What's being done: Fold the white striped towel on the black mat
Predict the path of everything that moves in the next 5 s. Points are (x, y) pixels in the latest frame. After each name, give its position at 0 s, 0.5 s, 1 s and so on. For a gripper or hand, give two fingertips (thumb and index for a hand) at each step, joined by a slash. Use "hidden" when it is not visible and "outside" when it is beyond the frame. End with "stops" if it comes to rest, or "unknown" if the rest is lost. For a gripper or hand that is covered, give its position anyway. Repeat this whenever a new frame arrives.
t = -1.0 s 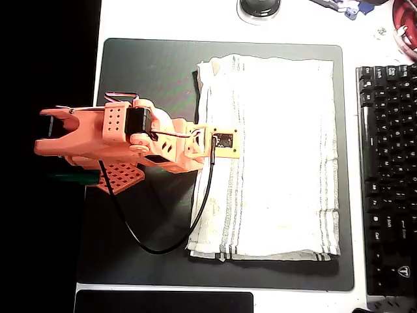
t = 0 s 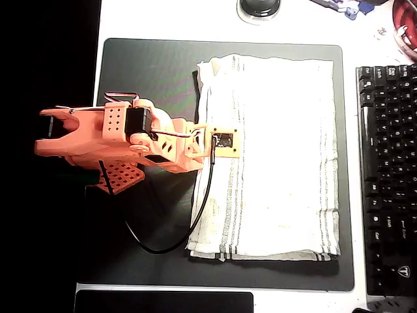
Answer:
white striped towel: (267, 158) (267, 158) (267, 158) (267, 158) (267, 158) (267, 158) (267, 158) (267, 158) (268, 154) (270, 162) (268, 182)
orange robot gripper: (202, 166)/(202, 160) (202, 165)/(202, 160) (207, 154)/(208, 147) (230, 101)/(236, 89) (246, 79)/(252, 62) (257, 78)/(259, 56) (263, 74)/(263, 56) (266, 69)/(266, 59) (280, 58)/(279, 52) (292, 90)/(291, 85) (282, 166)/(283, 161)
human hand: outside outside outside (1, 277)/(10, 267) (17, 273)/(32, 254) (42, 267)/(70, 233) (51, 265)/(85, 227) (49, 267)/(85, 231) (31, 285)/(60, 250) (20, 308)/(38, 289) outside

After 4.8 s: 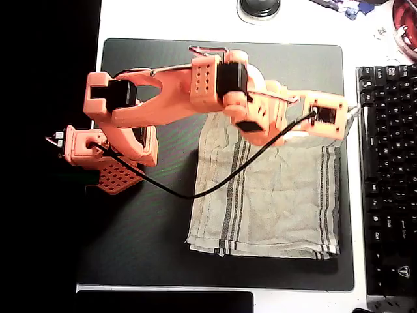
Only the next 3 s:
white striped towel: (270, 175) (265, 194) (263, 203) stops
orange robot gripper: (291, 136)/(291, 130) (269, 212)/(271, 207) (253, 248)/(260, 236) (247, 206)/(253, 190) (227, 169)/(230, 156) (200, 159)/(201, 152) (199, 164)/(201, 158)

